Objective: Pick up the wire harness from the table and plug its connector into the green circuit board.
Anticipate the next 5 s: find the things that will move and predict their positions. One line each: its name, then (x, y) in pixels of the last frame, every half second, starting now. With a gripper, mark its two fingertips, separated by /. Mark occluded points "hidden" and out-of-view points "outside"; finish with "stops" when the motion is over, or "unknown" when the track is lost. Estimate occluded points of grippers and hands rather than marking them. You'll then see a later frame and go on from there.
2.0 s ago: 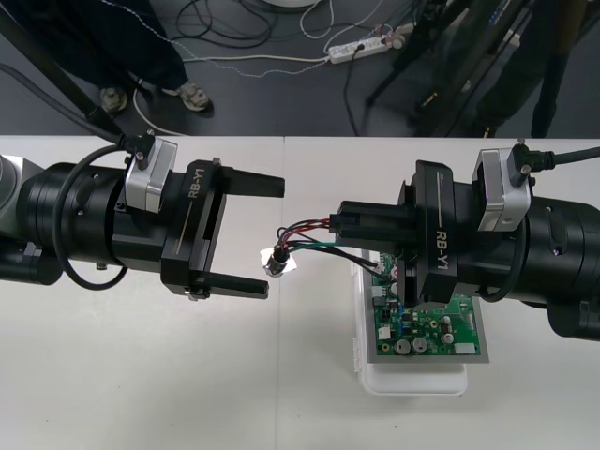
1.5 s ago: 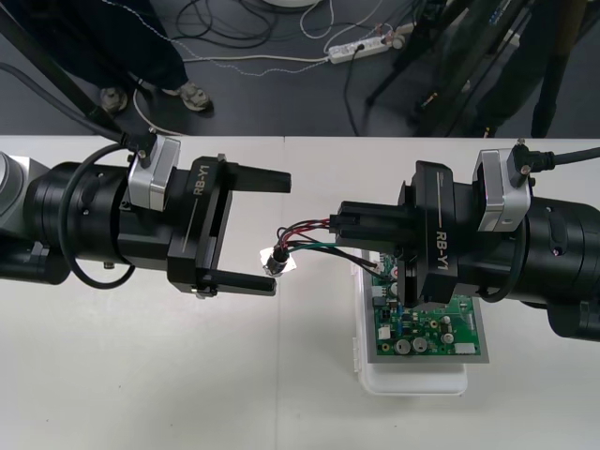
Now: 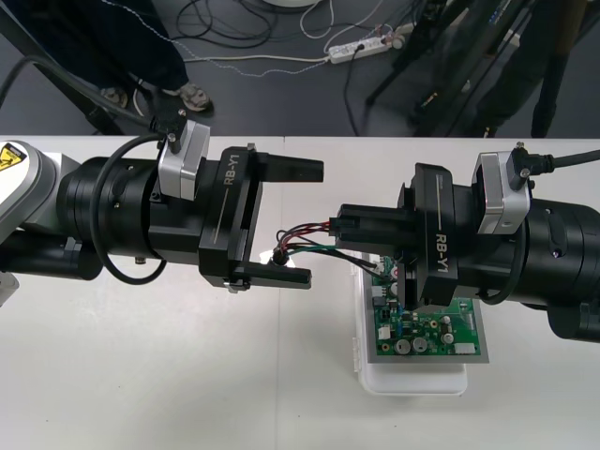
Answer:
wire harness with black connector: (316, 247) (316, 247) (316, 247) (316, 247) (316, 248) (316, 248) (317, 247) (318, 247) (315, 254) (309, 262) (301, 275)
robot's left gripper: (308, 271)/(319, 179) (310, 265)/(321, 182) (316, 238)/(319, 211) (319, 232)/(321, 215) (320, 225)/(321, 223) (320, 224)/(321, 223) (320, 223)/(321, 221) (321, 222)/(321, 220) (319, 230)/(320, 228) (315, 242)/(315, 240) (306, 255)/(307, 254)
robot's right gripper: (343, 232)/(343, 221) (342, 231)/(342, 220) (341, 233)/(342, 222) (341, 233)/(342, 222) (341, 233)/(342, 222) (341, 239)/(342, 217) (338, 280)/(344, 182) (337, 284)/(343, 187) (385, 341)/(369, 253) (447, 330)/(428, 252) (475, 293)/(468, 224)

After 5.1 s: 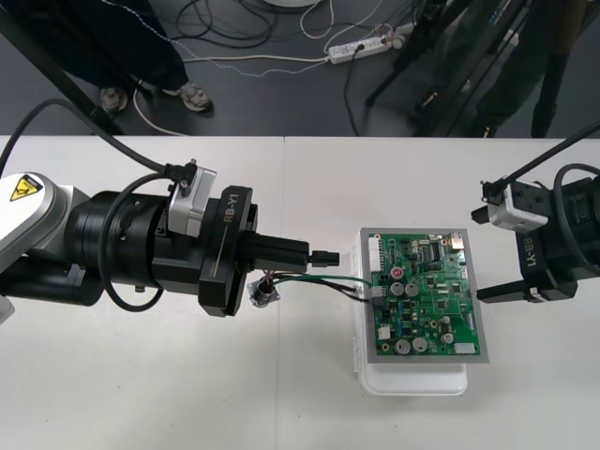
wire harness with black connector: (300, 278) (286, 290) (281, 301) (276, 313) (276, 319) (278, 326) (291, 323) (301, 325) (311, 321) (315, 312) (317, 307)
robot's left gripper: (304, 258)/(304, 256) (288, 269)/(288, 267) (275, 276)/(275, 274) (273, 296)/(273, 295) (272, 314)/(272, 312) (275, 320)/(275, 319) (287, 316)/(287, 315) (301, 320)/(301, 319) (313, 316)/(313, 315) (326, 305)/(326, 304) (333, 299)/(333, 298)
robot's right gripper: (484, 291)/(479, 223) (511, 304)/(505, 240) (520, 309)/(513, 247) (503, 308)/(492, 247) (498, 309)/(487, 249) (500, 320)/(488, 261) (490, 327)/(480, 267) (493, 324)/(484, 265) (485, 330)/(475, 271) stops

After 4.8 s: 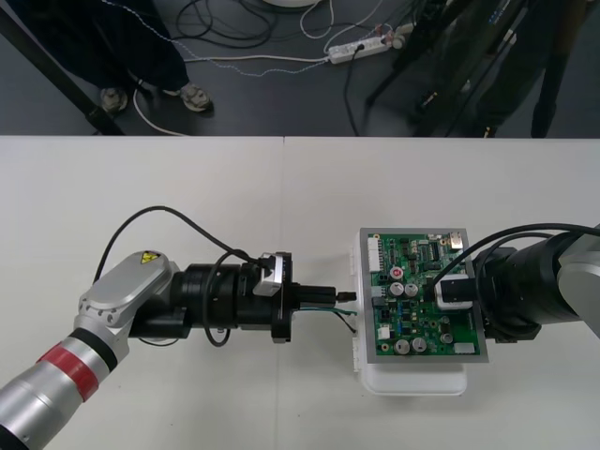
wire harness with black connector: (316, 307) (318, 307) (320, 305) (322, 305) (324, 305) (324, 305) (325, 304) (326, 303) (328, 302) stops
robot's left gripper: (332, 300)/(332, 299) (336, 301)/(336, 300) (341, 304)/(341, 302) (346, 302)/(346, 301) (347, 303)/(347, 302) (348, 306)/(348, 305) (349, 305)/(349, 304) (353, 305)/(353, 303) (355, 304)/(355, 303) (356, 304)/(356, 303) (361, 325)/(359, 282)

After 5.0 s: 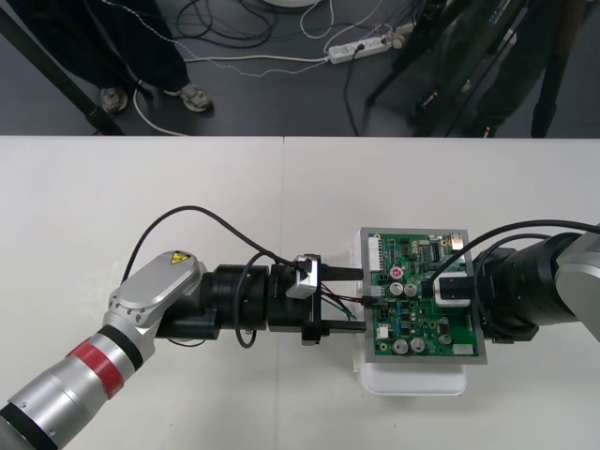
robot's left gripper: (361, 325)/(359, 282) (361, 335)/(357, 273) (336, 329)/(335, 269) (300, 318)/(301, 259) (264, 314)/(271, 251) (242, 296)/(250, 231) (211, 282)/(223, 214) (199, 259)/(210, 188) (195, 252)/(207, 178) (191, 252)/(203, 174) (191, 252)/(203, 174)
robot's right gripper: (481, 330)/(474, 272) (482, 331)/(474, 272) (505, 339)/(493, 279) (525, 304)/(515, 238) (505, 298)/(491, 226) (463, 292)/(449, 215) (439, 284)/(428, 203) (490, 247)/(486, 170) (501, 241)/(489, 163) (508, 257)/(489, 173) (510, 261)/(489, 178)

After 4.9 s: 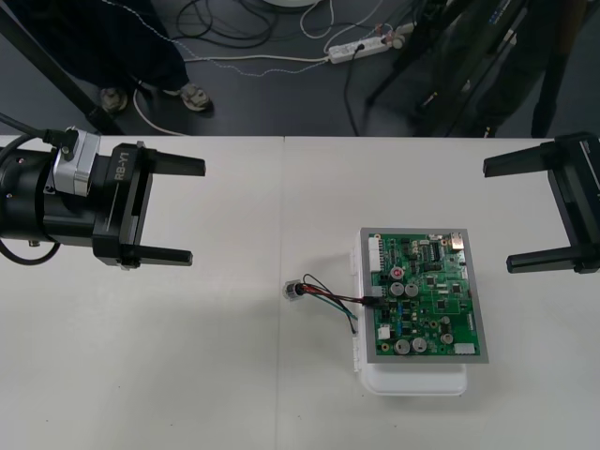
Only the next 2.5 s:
robot's right gripper: (510, 258)/(490, 175) (489, 282)/(467, 198) (475, 315)/(450, 231) (468, 324)/(445, 241) stops

